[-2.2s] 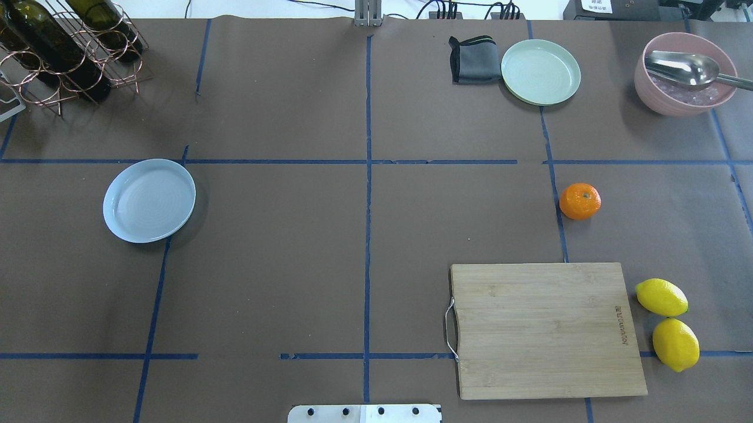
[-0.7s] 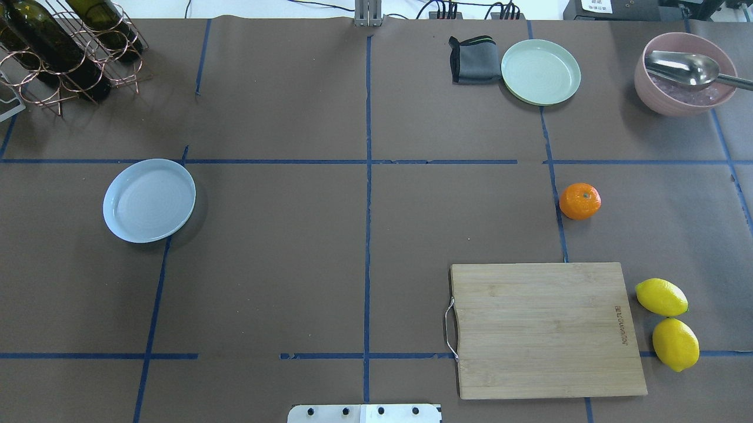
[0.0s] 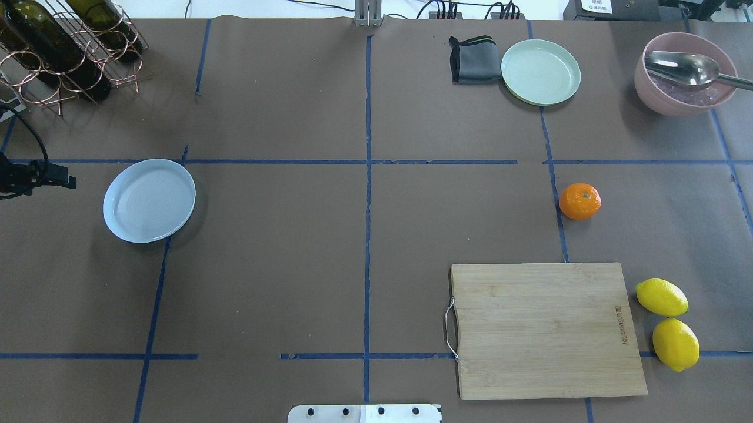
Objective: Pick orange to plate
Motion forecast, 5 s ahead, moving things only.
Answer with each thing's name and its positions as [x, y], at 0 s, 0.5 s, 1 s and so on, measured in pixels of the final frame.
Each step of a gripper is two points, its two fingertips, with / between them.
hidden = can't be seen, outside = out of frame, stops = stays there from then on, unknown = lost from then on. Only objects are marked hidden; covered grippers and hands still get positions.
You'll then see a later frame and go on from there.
light blue plate: [149, 201] [149, 201] [149, 201] [150, 201] [153, 202] [177, 169] [233, 131] [325, 155] [367, 182] [373, 193] [373, 193]
robot's left gripper: [30, 188]/[72, 183] [81, 206]/[119, 199] [92, 208]/[125, 202] [100, 211]/[125, 207] [114, 209]/[115, 209] [108, 183]/[110, 183] [193, 140]/[194, 139] [307, 183]/[308, 182] [330, 208]/[332, 207] [307, 208]/[335, 191] [258, 172]/[302, 155]
robot's right gripper: outside outside outside outside outside outside outside [708, 117]/[752, 125] [669, 116]/[713, 126] [646, 127]/[692, 134] [602, 164]/[647, 167]

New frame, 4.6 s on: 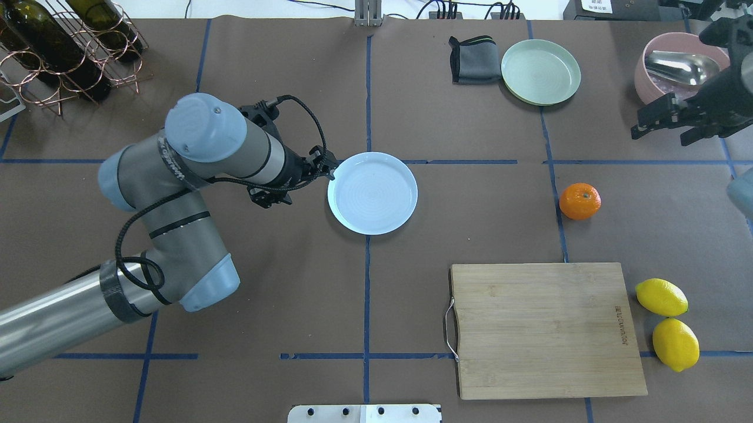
orange: [579, 201] [579, 201] [579, 201] [579, 201] [579, 201] [578, 200] [560, 191] [510, 182] [433, 187] [383, 190] [379, 189]
robot's left gripper: [295, 199]/[330, 180] [245, 161]/[290, 144] [210, 142]/[256, 126] [203, 143]/[249, 128] [200, 145]/[245, 130] [199, 147]/[244, 132] [188, 142]/[235, 130] [120, 124]/[173, 126] [17, 131]/[70, 147] outside outside
robot's right gripper: [634, 135]/[680, 141] [594, 176]/[639, 177] [576, 201]/[619, 199] [564, 208]/[606, 204] [559, 207]/[601, 204] [555, 204]/[595, 200] [552, 193]/[586, 192] [484, 180]/[518, 183] [401, 185]/[436, 187] [366, 190]/[400, 191] [362, 187]/[395, 188]

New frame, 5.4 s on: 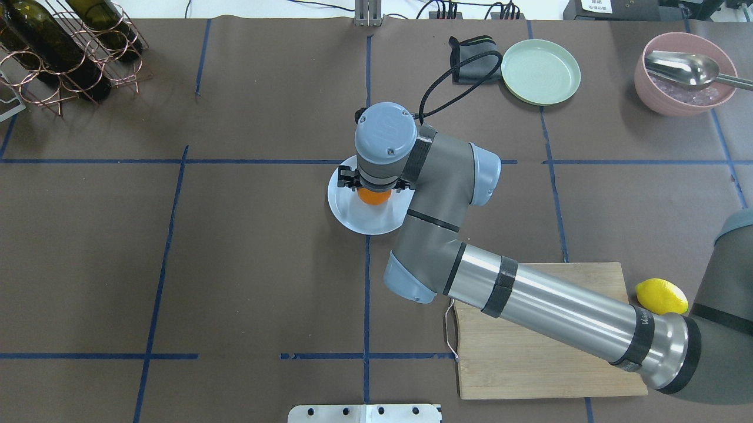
robot's right gripper: [355, 186]/[396, 187] [372, 164]/[418, 168] [511, 132]/[565, 129] [679, 115]/[731, 106] outside outside outside stops

